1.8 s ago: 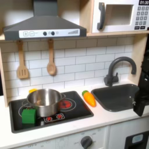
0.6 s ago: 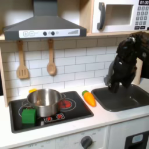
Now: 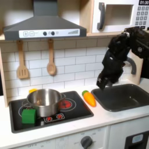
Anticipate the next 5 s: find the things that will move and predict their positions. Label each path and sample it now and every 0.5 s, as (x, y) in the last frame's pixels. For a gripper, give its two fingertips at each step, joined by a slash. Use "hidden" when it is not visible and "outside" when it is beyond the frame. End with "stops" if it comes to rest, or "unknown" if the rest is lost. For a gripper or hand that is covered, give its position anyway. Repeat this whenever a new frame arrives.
gripper: (99, 87)/(109, 81) (90, 81)/(99, 74) (87, 76)/(96, 69) (87, 71)/(92, 67) (83, 63)/(83, 63) (84, 65)/(84, 65) (79, 66)/(79, 66) (71, 60)/(71, 60) (68, 53)/(68, 53) (63, 51)/(63, 51) (59, 53)/(59, 53)

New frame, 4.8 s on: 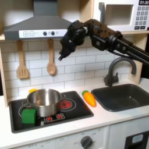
gripper: (61, 53)/(61, 53) (57, 48)/(57, 48) (57, 42)/(57, 42) (54, 41)/(54, 41) (53, 37)/(53, 37) (51, 37)/(51, 37) (52, 37)/(52, 37) (53, 35)/(53, 35) (53, 35)/(53, 35) (54, 37)/(54, 37) (64, 47)/(64, 47)

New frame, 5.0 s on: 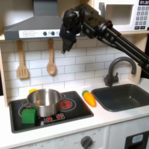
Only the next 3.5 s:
gripper: (64, 47)/(64, 47) (75, 59)/(75, 59) (91, 73)/(91, 73) (105, 84)/(105, 84) (115, 94)/(115, 94) (119, 101)/(119, 100) (115, 104)/(121, 100) (111, 106)/(125, 98)

